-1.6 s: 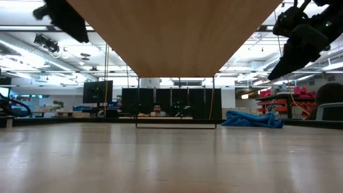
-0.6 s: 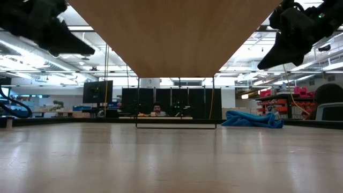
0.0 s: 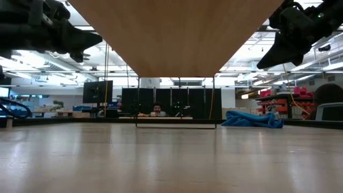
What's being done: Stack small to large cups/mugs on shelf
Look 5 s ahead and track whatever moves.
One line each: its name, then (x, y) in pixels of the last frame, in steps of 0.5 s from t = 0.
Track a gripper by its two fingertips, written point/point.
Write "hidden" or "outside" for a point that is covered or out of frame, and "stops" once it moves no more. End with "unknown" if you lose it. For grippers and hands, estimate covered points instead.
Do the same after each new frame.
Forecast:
robot's left gripper: (100, 39)/(99, 39) (107, 40)/(107, 40) (127, 47)/(127, 46) (143, 43)/(143, 43) (153, 49)/(152, 48) (154, 49)/(153, 48) (153, 49)/(153, 48) (153, 49)/(153, 48) (153, 49)/(153, 49) (153, 46)/(153, 45) (153, 56)/(153, 55)

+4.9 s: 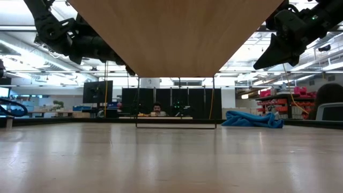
robot's left gripper: (153, 54)/(153, 54) (148, 51)/(148, 50) (121, 59)/(121, 59) (92, 84)/(93, 83) (93, 82)/(93, 82) (93, 81)/(93, 81) (94, 81)/(94, 80) (90, 84)/(90, 83) (116, 33)/(116, 33) (105, 28)/(105, 27) (98, 32)/(99, 32)
robot's right gripper: (255, 68)/(255, 68) (255, 68)/(255, 68) (258, 71)/(258, 71) (263, 76)/(263, 76) (263, 76)/(263, 76) (263, 76)/(263, 76) (280, 76)/(280, 76) outside outside outside outside

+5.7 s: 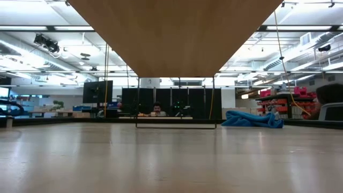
robot's left gripper: outside outside outside outside (61, 9)/(62, 9) (71, 29)/(72, 29) (79, 52)/(80, 52) (80, 66)/(81, 66) stops
robot's right gripper: outside outside outside outside outside (277, 24)/(278, 25) (269, 46)/(270, 47) (268, 64)/(268, 64) (269, 71)/(269, 71) stops

